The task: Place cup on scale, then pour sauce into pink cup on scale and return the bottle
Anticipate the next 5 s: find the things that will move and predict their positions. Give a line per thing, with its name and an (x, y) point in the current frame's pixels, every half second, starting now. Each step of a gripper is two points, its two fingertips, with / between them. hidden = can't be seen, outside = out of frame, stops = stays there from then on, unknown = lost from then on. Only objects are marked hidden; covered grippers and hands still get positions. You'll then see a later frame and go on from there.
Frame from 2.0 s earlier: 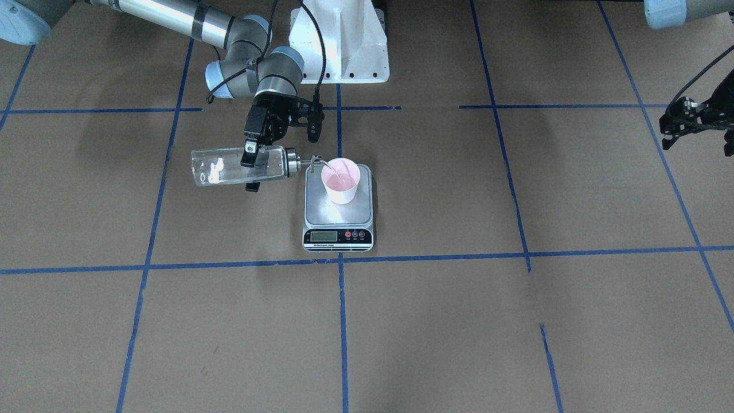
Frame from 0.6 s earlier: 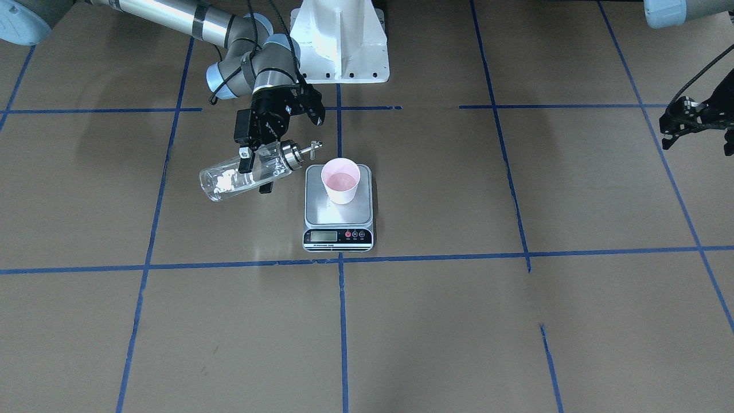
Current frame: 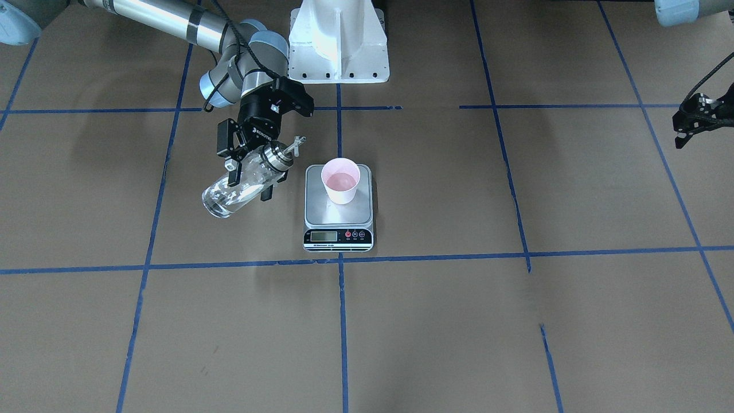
clear glass bottle with metal spout: (247, 182) (201, 207) (156, 230) (136, 227) (115, 224) (113, 220) (126, 214) stops
robot's left gripper: outside/(680, 144) outside/(720, 146) outside outside stops
robot's right gripper: (264, 198)/(236, 185) (243, 223)/(205, 218) (177, 247)/(135, 249) (134, 241)/(98, 242) (122, 243)/(89, 242) (130, 236)/(96, 234) (144, 231)/(111, 230) stops

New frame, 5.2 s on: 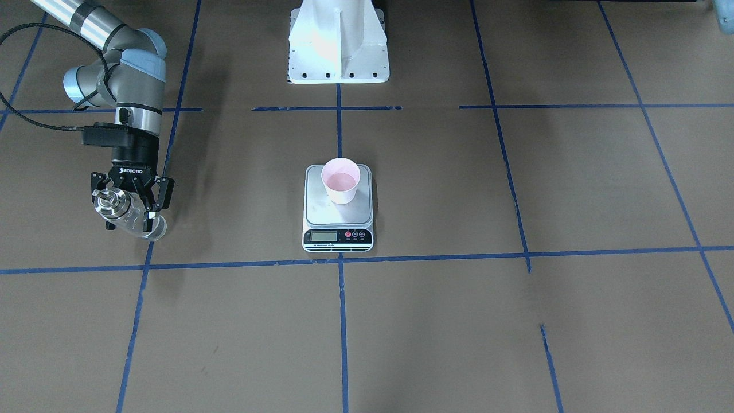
robot's right gripper: (146, 232)/(113, 230) (148, 232)/(115, 230) (149, 231)/(116, 229) (153, 229)/(114, 227) (158, 226)/(112, 224) (157, 224)/(110, 222) (160, 220)/(113, 219) (161, 214)/(115, 212) (154, 197)/(108, 197) (150, 173)/(103, 174) (131, 132)/(80, 136)

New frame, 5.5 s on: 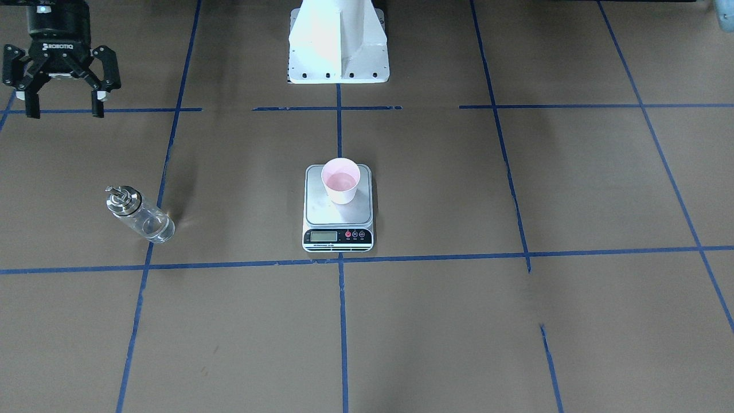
robot's right gripper: (96, 118)/(36, 119) outside outside outside outside outside outside outside outside outside outside

